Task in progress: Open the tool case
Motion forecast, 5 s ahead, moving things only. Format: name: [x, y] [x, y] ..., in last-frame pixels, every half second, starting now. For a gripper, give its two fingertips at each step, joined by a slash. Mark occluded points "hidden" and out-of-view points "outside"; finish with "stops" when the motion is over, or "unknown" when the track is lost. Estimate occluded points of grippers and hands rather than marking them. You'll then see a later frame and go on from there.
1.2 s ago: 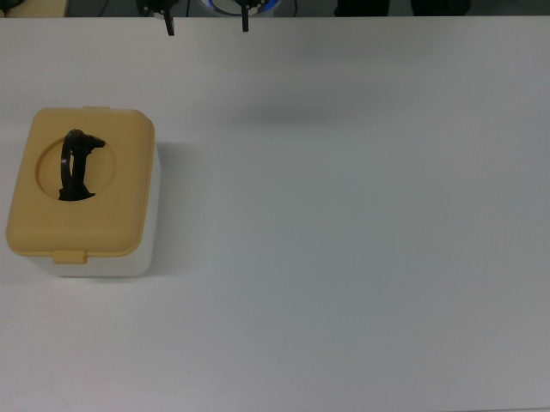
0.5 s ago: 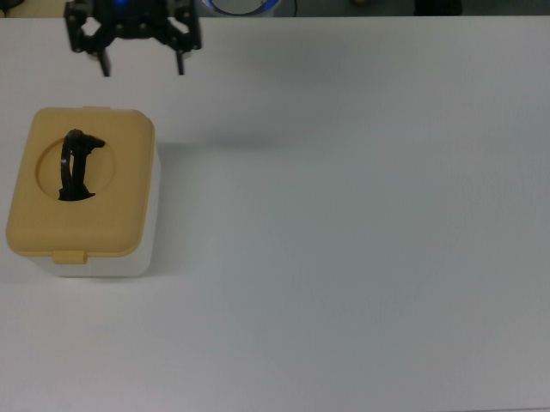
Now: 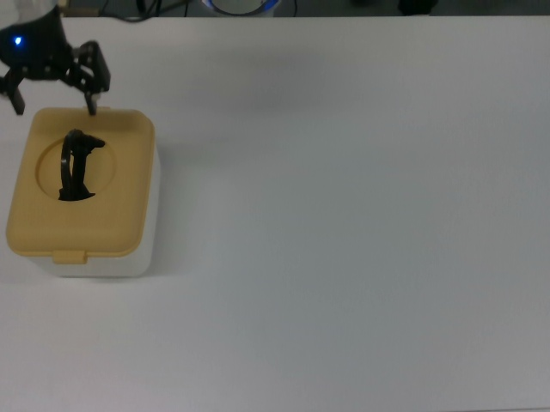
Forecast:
yellow tool case lid with black handle: [82, 182] [82, 182] [82, 182] [83, 181] [81, 173] [148, 170] [252, 169] [319, 154] [317, 186] [315, 203] [311, 202]
gripper: [26, 107]/[94, 108] [29, 150]/[93, 151] [58, 159]/[94, 159] [76, 160]/[83, 161] [75, 155]/[80, 156] [103, 135]/[108, 135] [256, 147]/[261, 146] [324, 133]/[329, 131] [324, 172]/[328, 171] [314, 191]/[318, 190] [282, 158]/[318, 153]

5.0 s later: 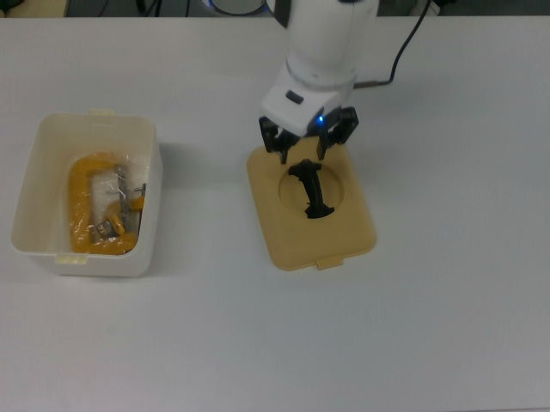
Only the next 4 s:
gripper: [285, 161]/[318, 157] [223, 87]/[284, 84] [185, 24]/[251, 26] outside outside/[230, 3] [158, 3]/[227, 8] [147, 18]/[214, 24] stops

